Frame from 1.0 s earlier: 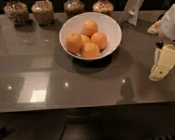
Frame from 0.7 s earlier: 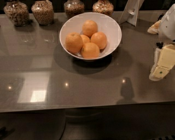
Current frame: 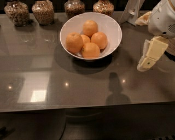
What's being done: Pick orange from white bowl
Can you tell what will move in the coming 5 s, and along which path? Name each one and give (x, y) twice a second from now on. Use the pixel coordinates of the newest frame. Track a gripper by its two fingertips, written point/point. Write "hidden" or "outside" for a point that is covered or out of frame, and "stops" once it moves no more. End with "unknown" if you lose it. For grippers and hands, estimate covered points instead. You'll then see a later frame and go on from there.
robot gripper: (140, 69)/(136, 23) (118, 57)/(113, 13) (100, 49)/(93, 7) (86, 47)/(77, 8) (82, 48)/(73, 10) (82, 48)/(72, 12) (80, 48)/(71, 17) (78, 49)/(70, 24) (77, 51)/(70, 28) (75, 51)/(69, 30) (75, 51)/(70, 31)

